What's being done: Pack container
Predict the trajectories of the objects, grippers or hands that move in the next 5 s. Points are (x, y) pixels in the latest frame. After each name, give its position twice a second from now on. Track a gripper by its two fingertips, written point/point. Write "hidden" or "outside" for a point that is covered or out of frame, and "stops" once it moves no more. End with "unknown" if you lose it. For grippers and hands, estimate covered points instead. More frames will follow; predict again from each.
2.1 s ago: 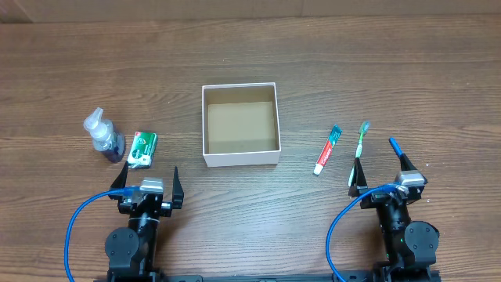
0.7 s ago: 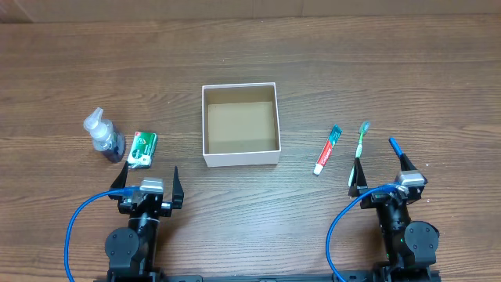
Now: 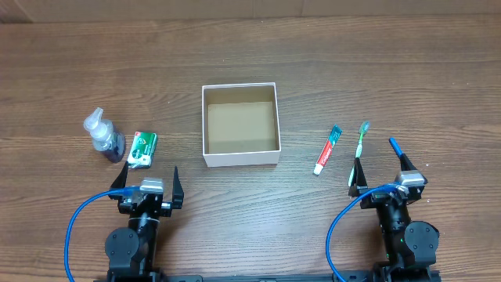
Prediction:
clear pump bottle with dark liquid: (105, 136) (105, 136) (105, 136) (105, 136) (105, 137) (106, 137) (106, 137) (114, 128) (122, 117) (183, 77) (213, 95)
green soap packet: (142, 150) (142, 150) (142, 150) (142, 150) (142, 150) (142, 150) (142, 150) (147, 150) (152, 150) (153, 150) hidden
robot's left gripper: (130, 164)/(174, 168) (130, 164)/(174, 168) (114, 173)/(160, 168) (85, 168)/(137, 156) (49, 154)/(93, 134) (77, 138)/(116, 131) (97, 130)/(132, 128) (104, 132)/(119, 132) (113, 130)/(128, 130) (188, 66)/(205, 69) (212, 87)/(226, 86)
robot's right gripper: (358, 159)/(401, 156) (357, 158)/(400, 154) (353, 154)/(393, 152) (353, 125)/(394, 128) (351, 127)/(391, 131) (349, 129)/(388, 132) stops

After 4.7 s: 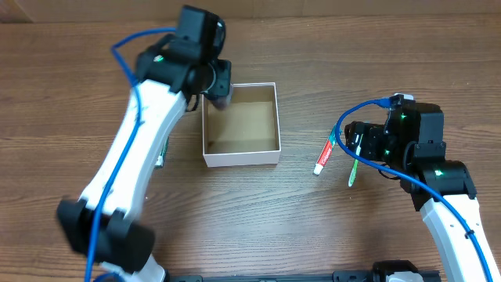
clear pump bottle with dark liquid: (215, 87) (211, 99) (208, 103) (204, 107) stops
green soap packet: (153, 150) hidden hidden hidden (153, 150) (153, 150) (153, 152) (178, 140) (218, 119) (241, 107) (240, 110)
white open cardboard box: (241, 125) (239, 120) (232, 120) (226, 121) stops
robot's left gripper: (206, 77)/(222, 78) (205, 88)/(219, 87) (196, 96)/(210, 94) (187, 97)/(216, 92) (142, 102)/(190, 99) (126, 139)/(164, 132) (149, 153)/(163, 152) (149, 125)/(162, 124) (234, 91)/(249, 92) (220, 106)/(257, 108) (139, 67)/(188, 56)

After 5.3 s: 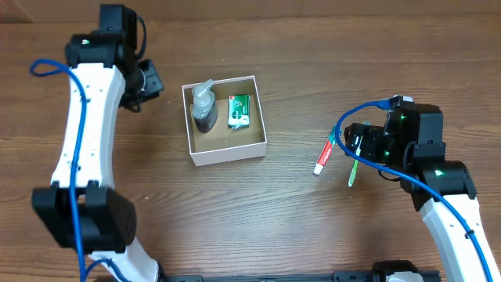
clear pump bottle with dark liquid: (204, 107) (209, 106) (214, 105) stops
green soap packet: (239, 111) (243, 111) (248, 112) stops
white open cardboard box: (225, 121) (229, 120) (233, 120) stops
red and teal toothpaste tube: (327, 150) (327, 150) (327, 150) (327, 150) (327, 150) (327, 150) (328, 150) (332, 149) (314, 135) (266, 122) (256, 120)
robot's left gripper: (143, 101)/(152, 97) (179, 100)/(184, 99) (182, 100)/(197, 95) (116, 85)/(164, 77) (102, 102)/(154, 97) stops
robot's right gripper: (347, 132)/(386, 136) (347, 132)/(386, 136) (347, 132)/(386, 136) (346, 116)/(389, 125) (313, 134)/(347, 146) (310, 141)/(342, 154) (319, 150)/(342, 159) (331, 154)/(337, 157) (315, 109)/(317, 110) (260, 116)/(266, 115) (299, 80)/(341, 84)

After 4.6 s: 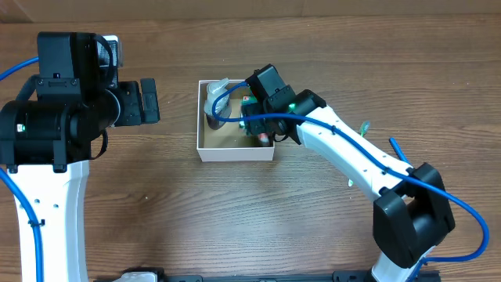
green and white toothbrush: (358, 154) (358, 154) (358, 154) (358, 154) (355, 148) (350, 140) (311, 132) (263, 124) (244, 121) stops
robot's right gripper: (250, 118)/(274, 113) (340, 77)/(382, 87) (343, 140)/(379, 150) (339, 149)/(373, 158) (349, 152)/(361, 155) (353, 149)/(353, 149) (266, 86)/(267, 86) (244, 115)/(271, 111) (405, 94)/(450, 111) (397, 144)/(433, 160) (390, 159)/(420, 171)

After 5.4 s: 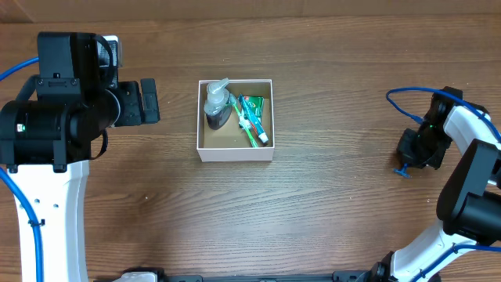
blue disposable razor: (409, 156) (391, 110) hidden (232, 135) stops
robot's left gripper: (101, 101)/(153, 97) (101, 101)/(153, 97) (101, 103)/(153, 98) (101, 102)/(153, 97) (124, 83)/(169, 80) (114, 105)/(164, 105) (118, 201)/(167, 203) (120, 209)/(168, 210) stops
robot's right gripper: (404, 163)/(405, 164) (374, 105)/(375, 105) (246, 112)/(248, 112) (267, 100)/(291, 100) (366, 48)/(410, 57) (388, 75)/(436, 89) (374, 185)/(415, 200) (374, 189)/(415, 205) (367, 177)/(412, 176) (343, 169)/(385, 157) (342, 169)/(384, 157)

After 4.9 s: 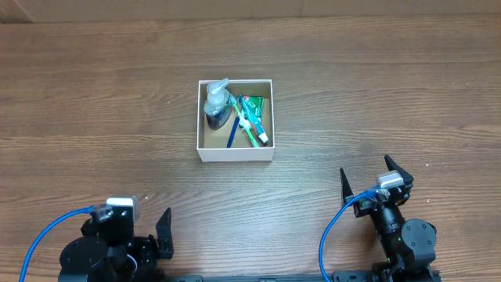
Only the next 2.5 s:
robot's left gripper: (120, 210)/(169, 210) (121, 190)/(170, 192) (134, 161)/(179, 167) stops

